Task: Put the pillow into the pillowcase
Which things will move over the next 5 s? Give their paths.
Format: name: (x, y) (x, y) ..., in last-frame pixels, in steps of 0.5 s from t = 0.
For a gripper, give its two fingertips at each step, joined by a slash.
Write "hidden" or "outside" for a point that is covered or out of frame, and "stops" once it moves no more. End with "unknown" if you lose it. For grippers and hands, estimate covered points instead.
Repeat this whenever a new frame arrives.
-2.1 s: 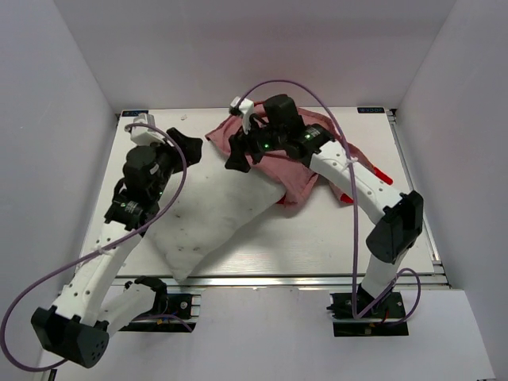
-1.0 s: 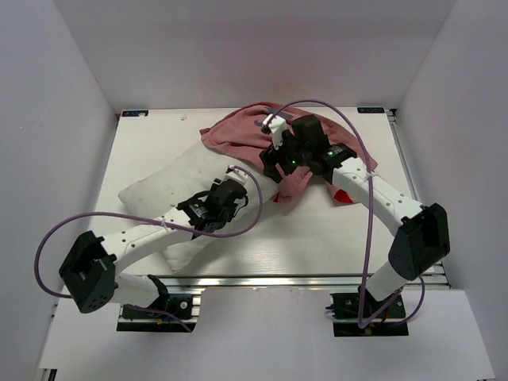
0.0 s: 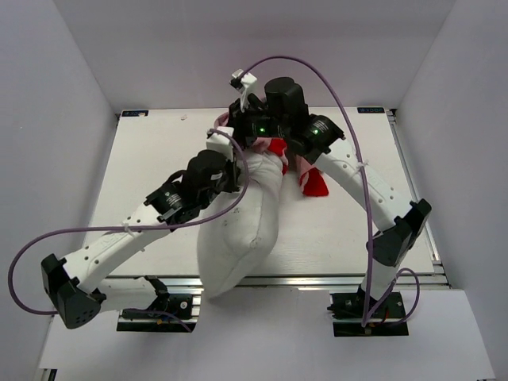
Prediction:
white pillow: (238, 210) (228, 208) (218, 205) (208, 202) (222, 210) (236, 218) (237, 218) (232, 209) (233, 172) (248, 144) (246, 140)
red patterned pillowcase: (276, 151) (272, 150) (268, 149) (264, 148) (269, 148) (274, 148) (270, 148) (269, 145) (276, 127) (286, 110) (283, 108)
robot's left gripper: (238, 169)/(238, 169) (206, 180)/(206, 180) (221, 164)/(221, 164) (204, 162)/(211, 159) (178, 147)/(200, 142) (237, 179)/(260, 193) (242, 215)/(266, 232) (250, 230)/(266, 248) (263, 183)/(263, 183) (236, 96)/(236, 96) (242, 87)/(242, 87)
robot's right gripper: (216, 139)/(216, 139) (232, 181)/(232, 181) (202, 156)/(202, 156) (226, 171)/(230, 171) (223, 137)/(234, 127) (274, 117)/(288, 107) (301, 175)/(317, 157) (319, 170)/(337, 154) (323, 182)/(343, 167) (318, 178)/(337, 171) (283, 166)/(304, 159)

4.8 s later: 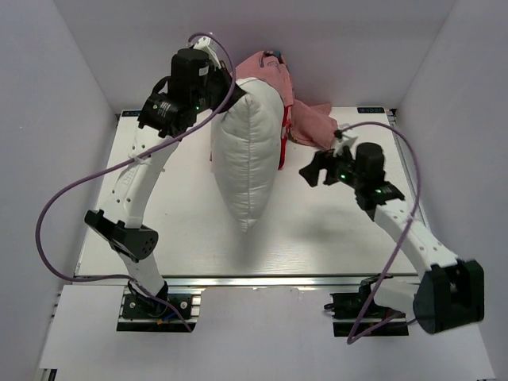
white pillow: (248, 143) (245, 137) (244, 131) (238, 123) (226, 94) (253, 121) (287, 140) (270, 148) (261, 136) (264, 117) (267, 109)
red patterned pillowcase: (284, 110) (283, 106) (282, 106) (282, 105) (294, 125) (272, 110) (343, 112) (347, 122) (345, 121) (351, 123) (357, 137)
robot's left gripper: (246, 95)/(246, 95) (244, 84)/(244, 84) (241, 79)/(241, 79) (237, 76)/(237, 76) (220, 25)/(220, 25) (228, 64)/(231, 62) (228, 79)/(237, 73) (198, 145)/(208, 139) (155, 136)/(169, 127) (174, 177)/(183, 169) (236, 149)/(242, 143)
robot's right gripper: (300, 170)/(319, 164) (279, 149)/(301, 146) (276, 130)/(291, 130) (280, 126)/(280, 126) (249, 57)/(249, 57) (289, 56)/(289, 56) (315, 50)/(315, 50) (316, 52)/(316, 52) (318, 48)/(318, 48) (333, 30)/(333, 30) (338, 26)/(338, 26)

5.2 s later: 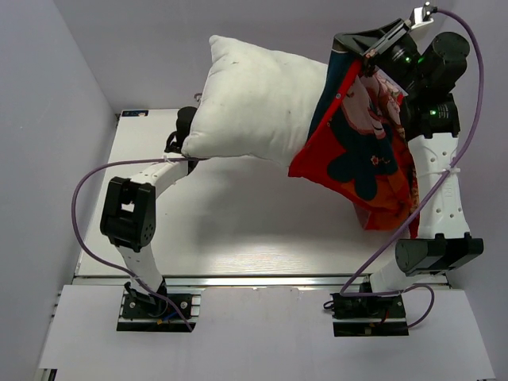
white pillow: (268, 106) (272, 79) (272, 61) (272, 105) (284, 162) (283, 148) (276, 135) (284, 134) (295, 135) (310, 140) (312, 143)
red patterned pillowcase: (359, 143) (348, 137) (317, 126) (277, 148) (266, 171) (266, 168) (266, 165) (266, 165) (265, 164) (263, 162) (260, 159)
robot's left gripper: (249, 131)/(255, 125) (270, 86)/(276, 84) (271, 18)/(279, 18) (264, 21)/(277, 23) (337, 117)/(345, 122) (343, 81)/(352, 85) (321, 68)/(331, 71) (335, 67)/(341, 67) (341, 63)/(342, 64) (331, 42)/(328, 42) (244, 35)/(255, 31)
robot's right gripper: (335, 36)/(335, 36) (307, 58)/(307, 58) (307, 9)/(307, 9) (291, 55)/(291, 55) (320, 126)/(320, 126) (326, 124)/(326, 124) (328, 119)/(328, 119) (323, 121)/(323, 121) (322, 123)/(322, 123) stops

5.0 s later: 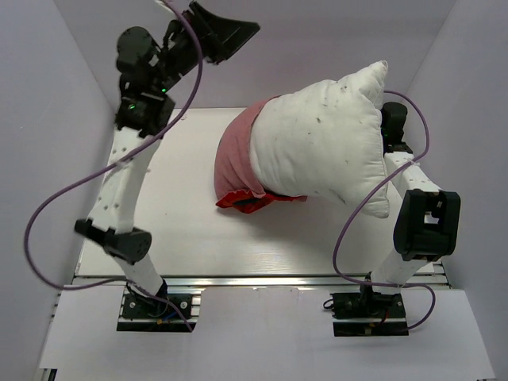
white pillow: (312, 143) (312, 143) (312, 143) (311, 141) (291, 116) (276, 68) (271, 50) (233, 51) (220, 56) (245, 52) (263, 56)
red patterned pillowcase: (260, 159) (260, 159) (260, 159) (260, 160) (255, 142) (269, 117) (264, 119) (194, 133) (198, 155) (267, 151) (273, 152)
robot's left gripper: (249, 29)/(259, 26) (233, 130)/(257, 130) (231, 137)/(251, 140) (234, 140)/(238, 141) (237, 89)/(237, 89) (204, 30)/(204, 30) (192, 20)/(192, 20) (200, 21)/(200, 21) (196, 36)/(196, 36) (214, 28)/(214, 28) (211, 28)/(211, 28)
robot's right gripper: (321, 125)/(321, 125) (321, 126)/(321, 126) (321, 126)/(321, 126) (321, 126)/(321, 126) (313, 92)/(313, 92) (301, 21)/(301, 21) (249, 89)/(249, 89) (299, 40)/(299, 40) (297, 6)/(297, 6) (231, 79)/(231, 79) (232, 89)/(232, 89)

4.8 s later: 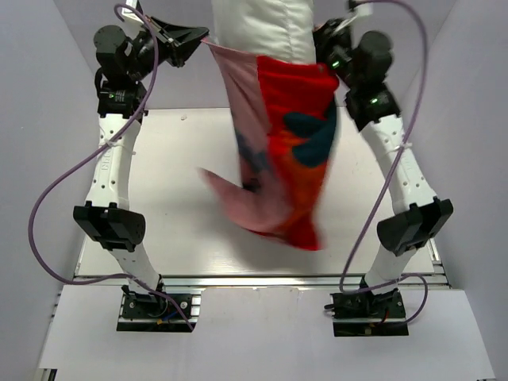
white pillow: (270, 52) (253, 63) (231, 52) (219, 63) (230, 86) (260, 76) (249, 81) (242, 82) (249, 76) (271, 63) (287, 75)
red patterned pillowcase: (279, 147) (264, 158) (204, 136) (215, 143) (203, 162) (296, 148) (254, 152) (238, 158) (250, 159) (256, 148) (252, 153)
robot's left gripper: (207, 29)/(207, 29) (210, 36)/(210, 36) (222, 32)/(222, 32) (228, 31)/(228, 31) (225, 20)/(225, 20) (243, 34)/(243, 34) (239, 28)/(239, 28) (237, 21)/(237, 21) (248, 32)/(248, 32) (228, 23)/(228, 23) (239, 32)/(239, 32)
robot's right gripper: (290, 38)/(290, 38) (291, 22)/(291, 22) (285, 17)/(285, 17) (231, 83)/(231, 83) (217, 110)/(217, 110) (250, 75)/(250, 75) (302, 36)/(302, 36) (327, 15)/(327, 15) (310, 35)/(310, 35) (265, 71)/(265, 71) (319, 39)/(319, 39)

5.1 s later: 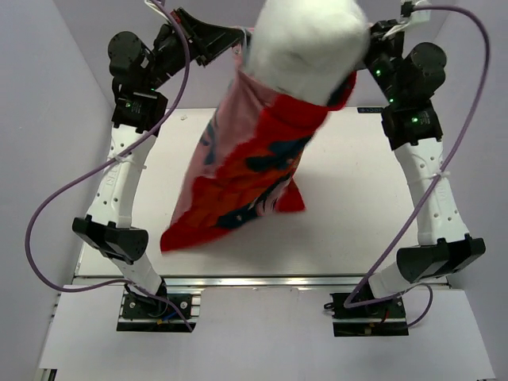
white pillow: (290, 79) (258, 83) (267, 99) (240, 108) (225, 116) (309, 106) (254, 95) (225, 112) (207, 119) (236, 109) (202, 135)
red patterned pillowcase: (250, 155) (255, 135) (271, 158) (241, 156) (249, 165) (281, 144) (242, 131) (228, 142) (226, 139) (236, 136) (218, 147)
robot's left gripper: (240, 30)/(240, 30) (224, 21)/(224, 21) (216, 20)/(216, 20) (208, 18)/(208, 18) (222, 36)/(222, 36) (257, 47)/(257, 47) (234, 16)/(234, 16) (251, 30)/(251, 30) outside (218, 14)/(218, 14) outside
robot's right gripper: (337, 31)/(337, 31) (313, 46)/(313, 46) (281, 83)/(281, 83) (231, 145)/(231, 145) (291, 78)/(291, 78) (360, 38)/(360, 38) (325, 28)/(325, 28) (339, 11)/(339, 11) (208, 120)/(208, 120) (334, 11)/(334, 11) (281, 26)/(281, 26)

